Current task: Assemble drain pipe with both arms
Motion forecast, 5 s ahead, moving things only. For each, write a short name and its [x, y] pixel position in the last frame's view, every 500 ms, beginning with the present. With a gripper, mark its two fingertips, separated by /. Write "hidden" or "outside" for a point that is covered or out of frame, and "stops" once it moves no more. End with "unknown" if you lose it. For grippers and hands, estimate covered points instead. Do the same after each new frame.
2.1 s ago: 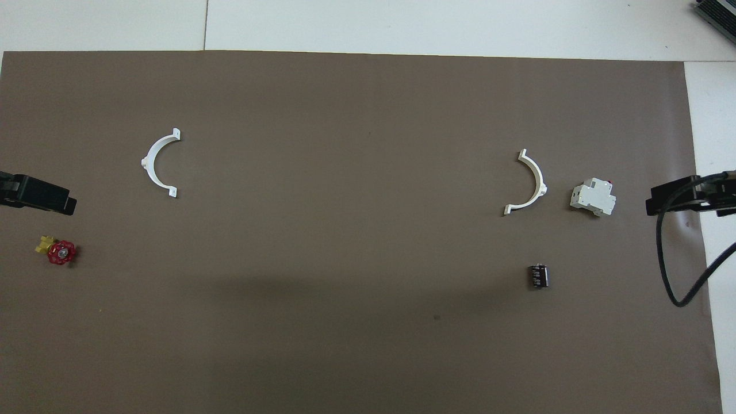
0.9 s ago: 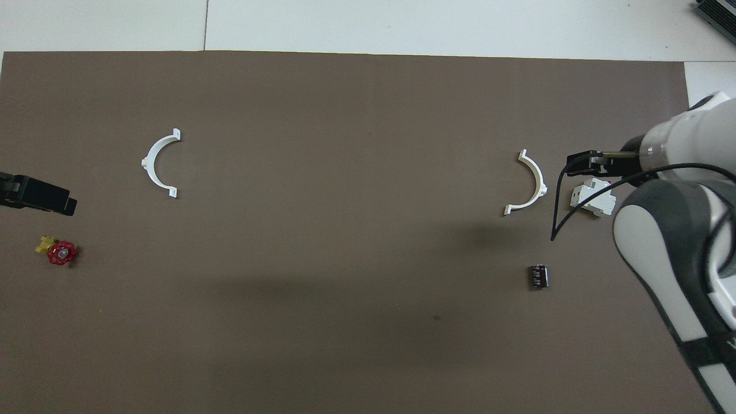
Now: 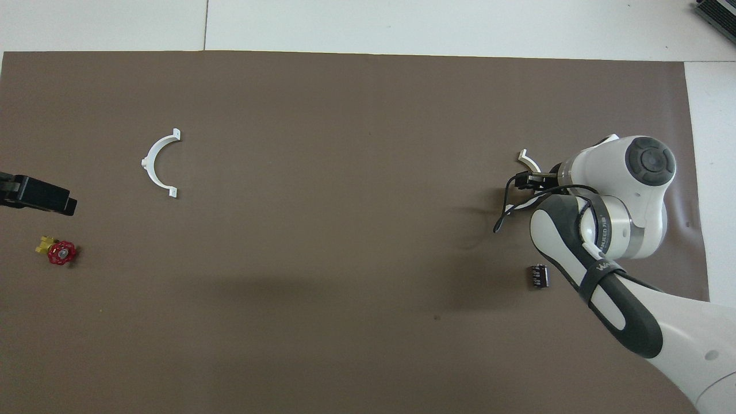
white half-ring pipe clamp: [528, 183] [528, 183] [518, 183] [484, 168] [421, 173] [376, 193] [368, 199] [369, 203] stops
robot's left gripper: [67, 206]/[2, 198] [67, 206]/[2, 198] [67, 206]/[2, 198] [67, 206]/[2, 198] [67, 207]/[2, 198] [76, 198]/[13, 190] [100, 182]/[42, 174] [131, 172]/[79, 165] [146, 158]/[100, 150] [155, 163]/[113, 157] [159, 161]/[120, 159]
robot's right gripper: [559, 190]/[522, 185] [554, 194]/[523, 189] [540, 188]/[532, 187] [505, 165]/[495, 165] [436, 178]/[427, 178] [395, 197]/[386, 196] [385, 200]/[376, 199] [387, 204]/[378, 204] [387, 204]/[378, 204] [385, 206]/[377, 205] [389, 206]/[371, 205]

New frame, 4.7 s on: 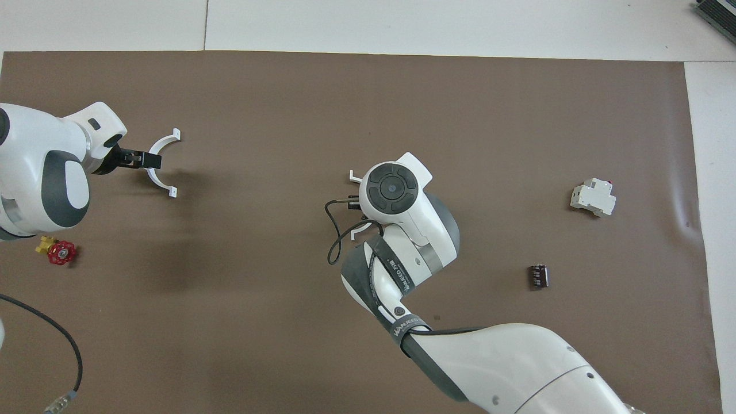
white half-ring pipe clamp: [161, 163] [161, 163] [161, 163] [162, 159] [191, 155] [244, 163] [305, 184] [326, 203] stops
robot's left gripper: [155, 161]/[114, 158] [160, 160]/[124, 158] [158, 157]/[130, 156] [153, 155]/[143, 155] [168, 148]/[159, 147] [239, 153]/[230, 151] [299, 180]/[290, 178] [322, 199]/[313, 198] [321, 201]/[312, 200] [321, 194]/[312, 193] [321, 193]/[312, 192]
robot's right gripper: [385, 206]/[376, 206] [396, 205]/[364, 204] [401, 191]/[360, 189] [484, 151]/[439, 142] [590, 149]/[538, 141] [695, 193]/[633, 184] [709, 209]/[645, 201] stops

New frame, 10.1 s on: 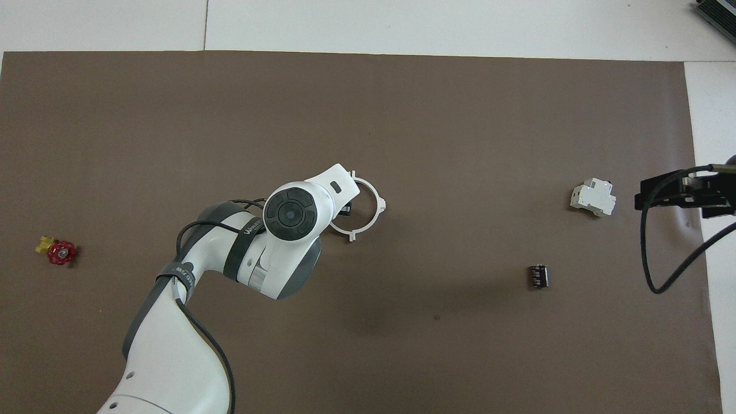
robot's left gripper: [328, 201]/[319, 200] [328, 198]/[320, 197] [329, 198]/[319, 197] [342, 201]/[304, 197] [331, 197]/[290, 193] [240, 197]/[194, 193] [130, 190]/[77, 184] [39, 170]/outside [43, 168]/outside [48, 185]/outside [51, 185]/outside

